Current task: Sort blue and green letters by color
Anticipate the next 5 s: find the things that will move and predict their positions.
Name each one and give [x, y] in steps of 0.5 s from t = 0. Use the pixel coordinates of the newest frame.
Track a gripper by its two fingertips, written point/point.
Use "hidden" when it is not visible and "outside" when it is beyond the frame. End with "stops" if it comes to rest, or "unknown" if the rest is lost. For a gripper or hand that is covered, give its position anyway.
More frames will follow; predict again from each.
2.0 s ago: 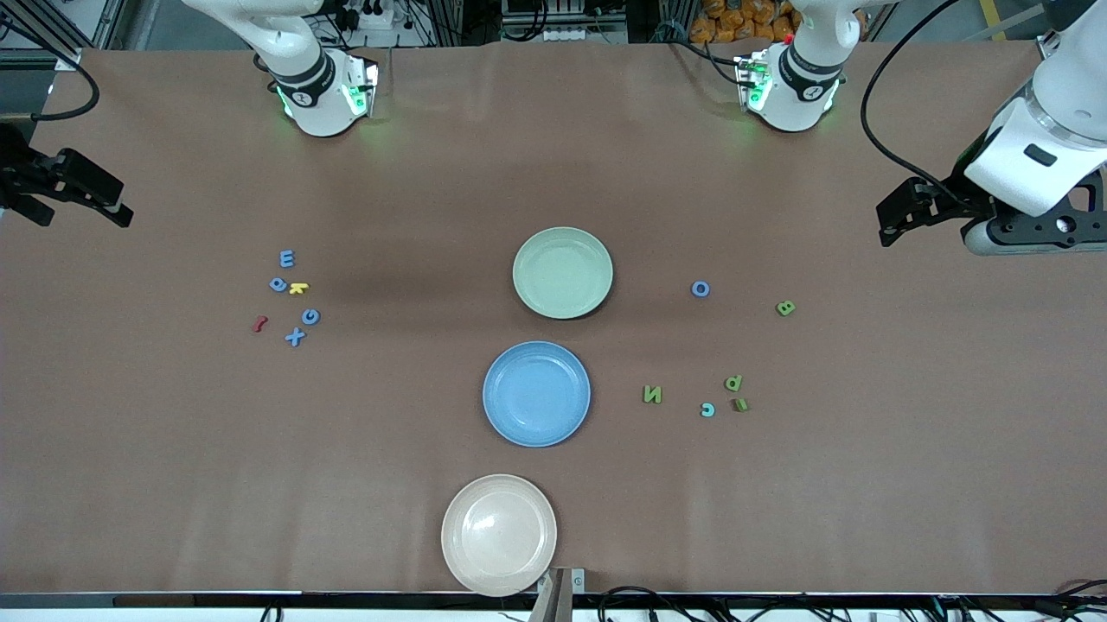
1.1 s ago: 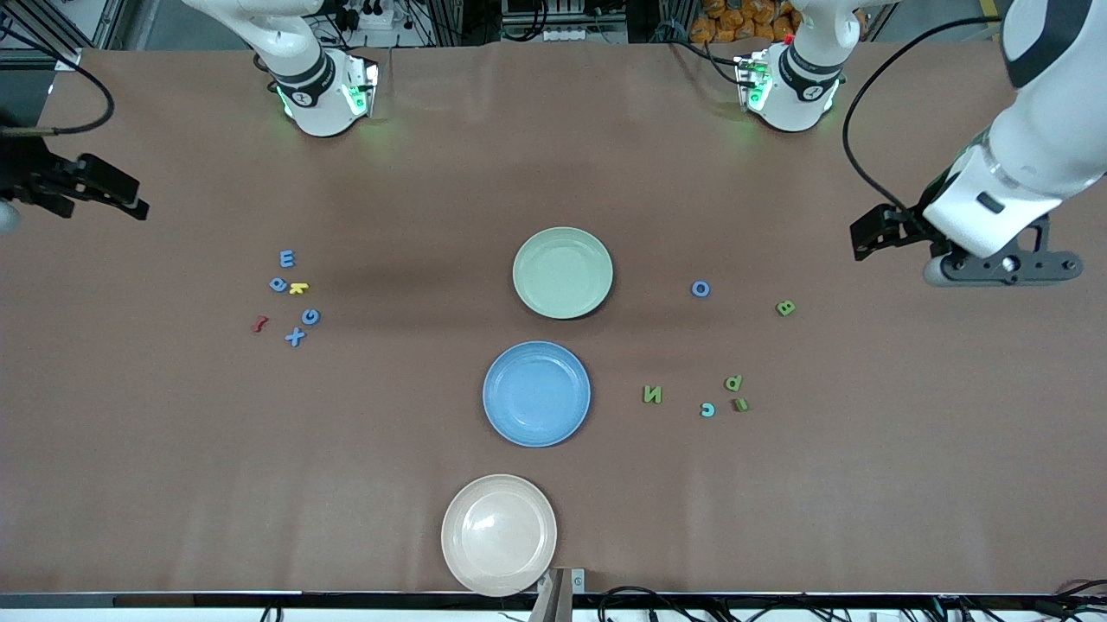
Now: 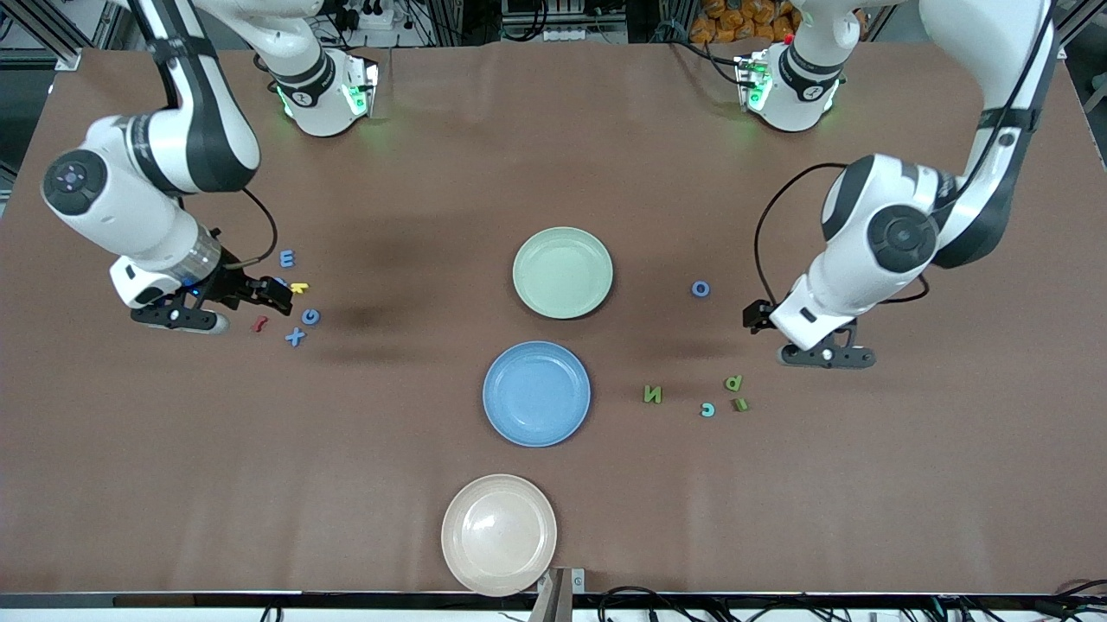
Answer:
robot's left gripper: [754, 330]/[807, 332] [727, 348]/[776, 354] [714, 357]/[761, 367] [717, 369]/[761, 384] [709, 369]/[752, 385] [712, 372]/[756, 388] [714, 374]/[757, 388] [720, 381]/[734, 384] [719, 385]/[732, 387] [708, 383]/[722, 384] [697, 345]/[711, 346]
robot's right gripper: [238, 304]/[286, 309] [260, 315]/[301, 321] [282, 316]/[314, 322] [291, 307]/[320, 315] [298, 306]/[323, 314] [303, 312]/[320, 317] [302, 321]/[316, 326] [336, 337]/[349, 346] [437, 360]/[447, 373] [516, 386]/[524, 400] [519, 384]/[538, 414]

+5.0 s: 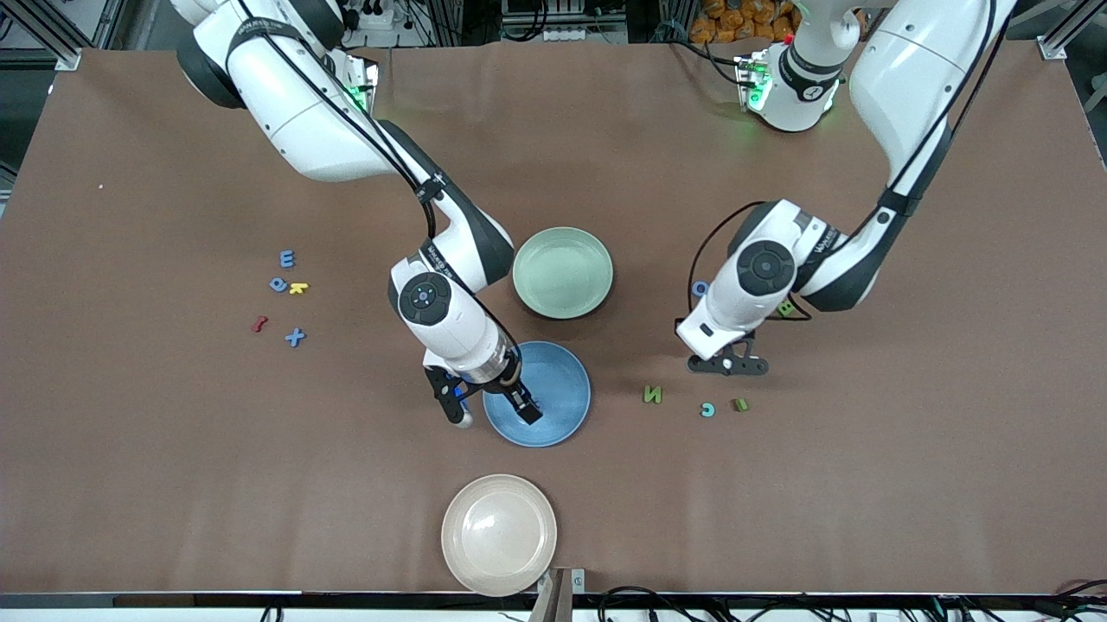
blue letter X: [294, 337] hidden hidden [294, 337] [294, 337] [294, 337] [294, 337] [294, 337] [296, 337] [306, 342] [335, 354]
robot's left gripper: [695, 344]/[709, 344] [650, 317]/[664, 317] [589, 283]/[603, 282] [559, 258]/[573, 255] [561, 270]/[602, 260] [614, 334]/[660, 321] [673, 367]/[719, 356] [708, 381]/[756, 372] [716, 395]/[763, 385] [707, 406]/[752, 397] [719, 408]/[764, 401]
robot's right gripper: [518, 384]/[538, 415] [454, 393]/[480, 431] [351, 375]/[388, 404] [260, 342]/[303, 355] [249, 339]/[286, 347] [260, 330]/[284, 344] [278, 332]/[296, 350] [286, 334]/[301, 350] [291, 336]/[301, 346] [293, 337]/[303, 346] [323, 354]/[333, 363]

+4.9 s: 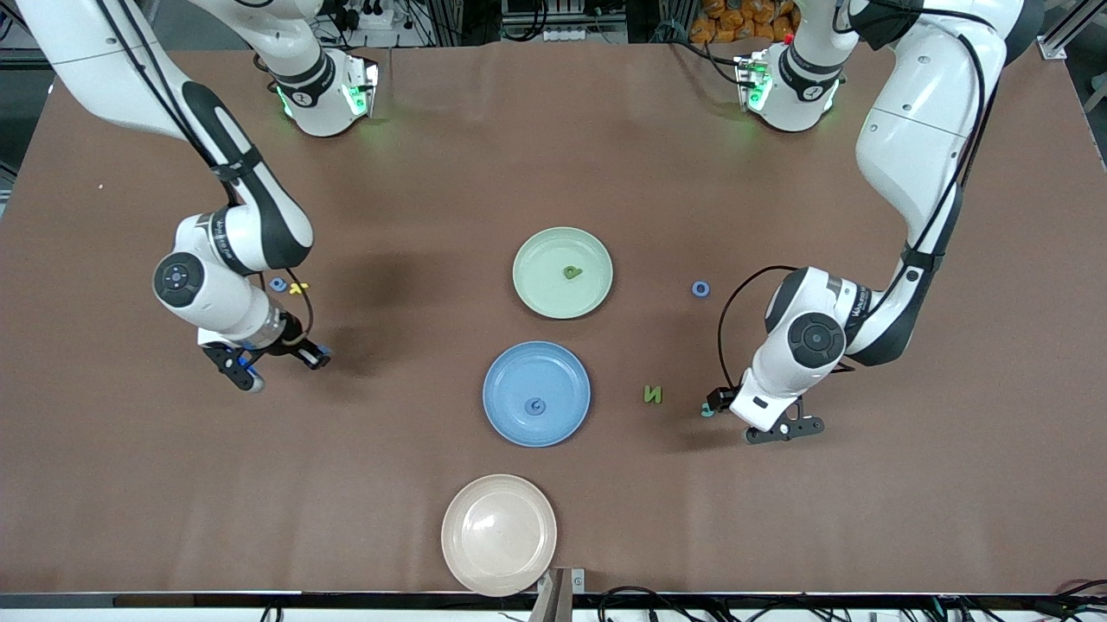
blue letter X: [322, 352] [412, 365] [483, 393] [503, 404] [512, 410] stops
robot's left gripper: [720, 409]/[765, 401] [718, 407]/[762, 399] [726, 408]/[755, 403] [736, 408]/[741, 407] [732, 412]/[737, 411] [708, 388]/[713, 387] [646, 328]/[651, 328] [572, 267]/[576, 266] [551, 254]/[578, 248] [605, 321]/[647, 301] [657, 368]/[698, 346]
robot's right gripper: [314, 352]/[324, 361] [402, 359]/[410, 371] [476, 386]/[481, 400] [496, 390]/[507, 420] [443, 376]/[463, 419] [345, 298]/[383, 328] [263, 258]/[310, 274] [219, 253]/[263, 268] [219, 258]/[261, 263] [227, 266]/[269, 259] [243, 277]/[274, 263]

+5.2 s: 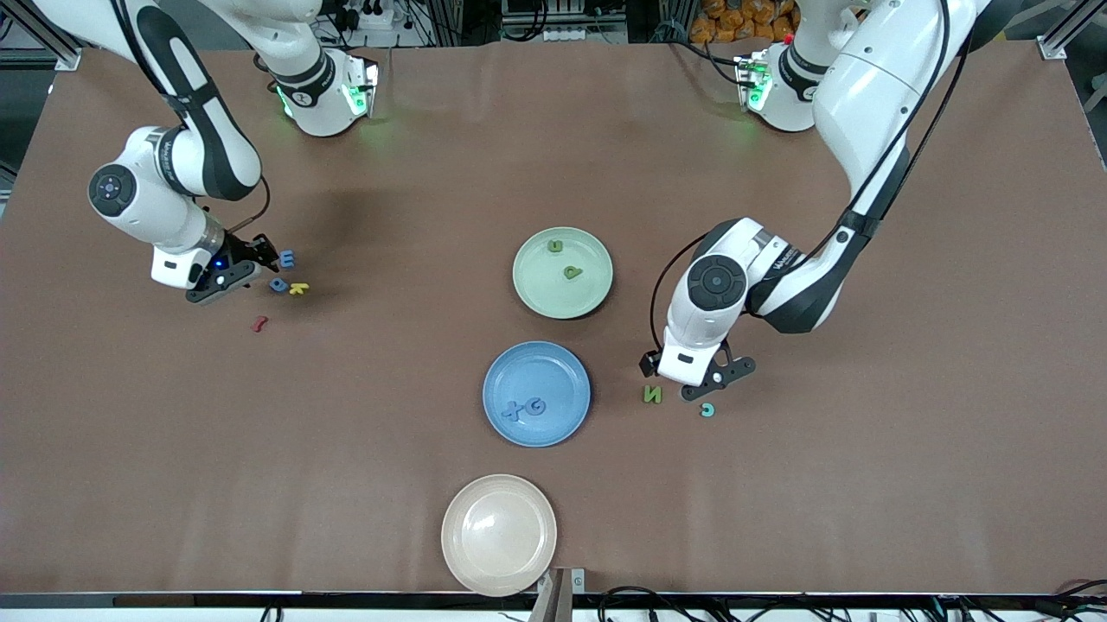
robot's left gripper: [656, 372]/[698, 352] [650, 376]/[696, 368] [631, 382]/[676, 379] [639, 390]/[685, 394] [630, 387]/[675, 393] [630, 389]/[676, 395] [637, 392]/[664, 394] [640, 393]/[656, 394] [642, 388]/[658, 388] [666, 353]/[682, 353] [650, 316]/[667, 316]
robot's right gripper: [248, 283]/[275, 269] [259, 288]/[281, 272] [273, 288]/[291, 274] [272, 290]/[289, 276] [270, 293]/[287, 277] [270, 293]/[288, 277] [272, 293]/[290, 277] [275, 292]/[283, 284] [256, 298]/[266, 291] [305, 320]/[318, 315] [405, 352]/[419, 351]

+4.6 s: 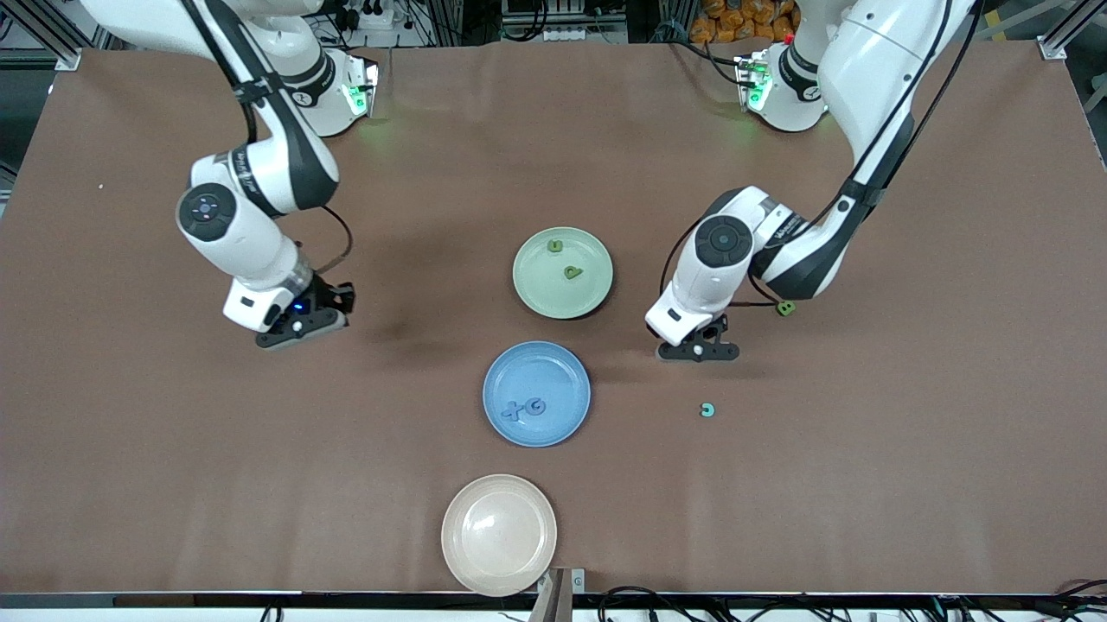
robot's left gripper: [668, 341]/[685, 341] [638, 306]/[654, 306] [583, 261]/[599, 260] [570, 252]/[586, 250] [563, 245]/[596, 241] [602, 283]/[646, 276] [664, 314]/[709, 307] [702, 316]/[749, 308] [748, 329]/[796, 321] [779, 322]/[822, 308] [772, 311]/[810, 292]
robot's right gripper: [331, 327]/[344, 323] [439, 360]/[452, 360] [499, 375]/[512, 377] [465, 385]/[504, 395] [387, 337]/[433, 344] [325, 284]/[373, 288] [286, 259]/[333, 258] [250, 261]/[294, 256] [263, 262]/[298, 257] [269, 262]/[298, 258] [275, 262]/[296, 259]

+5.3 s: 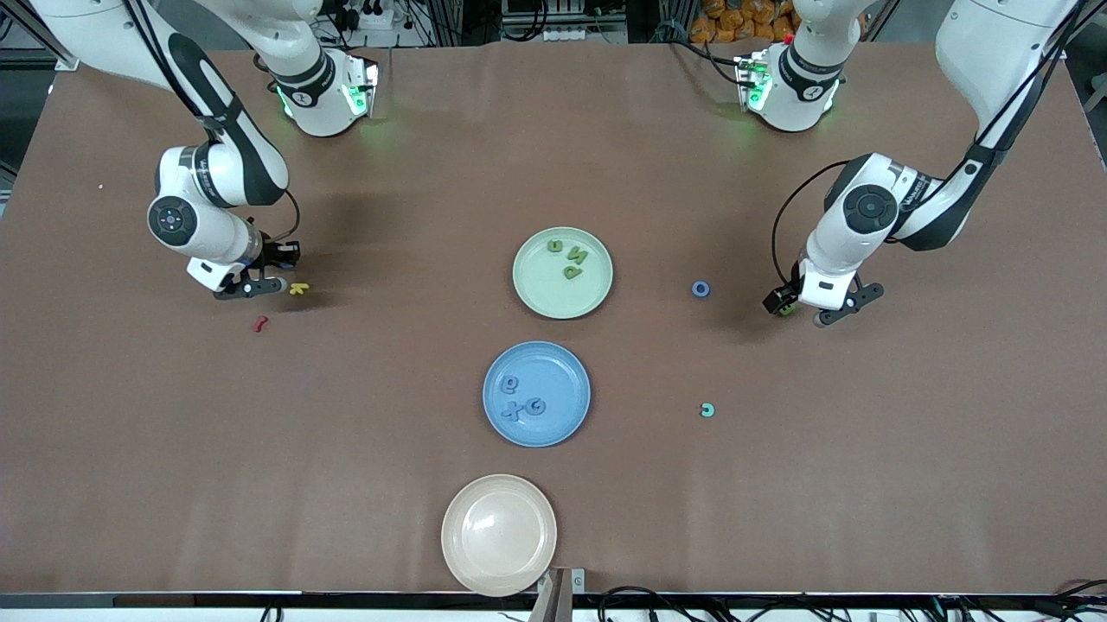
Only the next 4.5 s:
blue letter E: [287, 259] hidden hidden hidden hidden hidden [524, 396] stops
green letter B: [785, 308] [785, 308] [785, 308] hidden hidden hidden [598, 255] [588, 266] stops
robot's left gripper: [774, 311]/[811, 290] [771, 314]/[806, 294] [776, 315]/[799, 302] [783, 316]/[796, 309] [750, 332]/[764, 325] [660, 305]/[674, 299] [589, 257]/[605, 253] [579, 257]/[617, 248] [633, 307]/[675, 293] [675, 327]/[717, 313]
robot's right gripper: [280, 262]/[291, 260] [270, 269]/[283, 267] [269, 291]/[281, 290] [326, 321]/[339, 322] [409, 352]/[421, 355] [490, 376]/[501, 382] [497, 378]/[521, 394] [460, 379]/[495, 406] [359, 334]/[408, 352] [209, 283]/[271, 290]

